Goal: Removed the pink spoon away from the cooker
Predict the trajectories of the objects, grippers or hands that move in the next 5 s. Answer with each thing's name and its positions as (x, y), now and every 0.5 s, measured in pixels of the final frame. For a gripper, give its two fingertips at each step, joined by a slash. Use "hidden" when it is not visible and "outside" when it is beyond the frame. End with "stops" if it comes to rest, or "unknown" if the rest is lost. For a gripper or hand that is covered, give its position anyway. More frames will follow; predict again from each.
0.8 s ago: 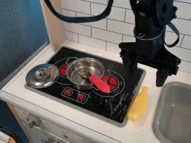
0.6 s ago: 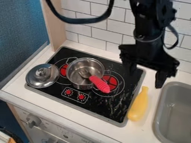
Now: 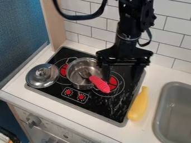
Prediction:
pink-handled fork: (95, 81) (95, 81) (95, 81) (95, 81) (95, 81) (95, 81) (95, 81) (97, 71) (98, 56) (89, 49) (81, 42)
black robot gripper: (106, 83)/(135, 82) (98, 80)/(121, 76) (95, 86)/(118, 80) (93, 93)/(115, 84) (93, 95)/(116, 86) (96, 97)/(115, 88) (99, 98)/(112, 91) (101, 88)/(113, 82) (103, 72)/(116, 66) (98, 63)/(108, 57) (92, 53)/(99, 48)

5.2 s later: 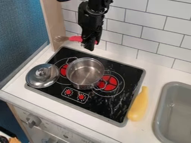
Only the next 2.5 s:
pink-handled fork: (77, 39) (79, 42) (81, 43) (81, 50) (81, 55) (81, 55)
black robot gripper: (90, 50)/(96, 44) (93, 51)/(97, 45) (95, 51)/(99, 45) (96, 57)/(99, 51) (94, 60)/(99, 51) (92, 59)/(97, 49)

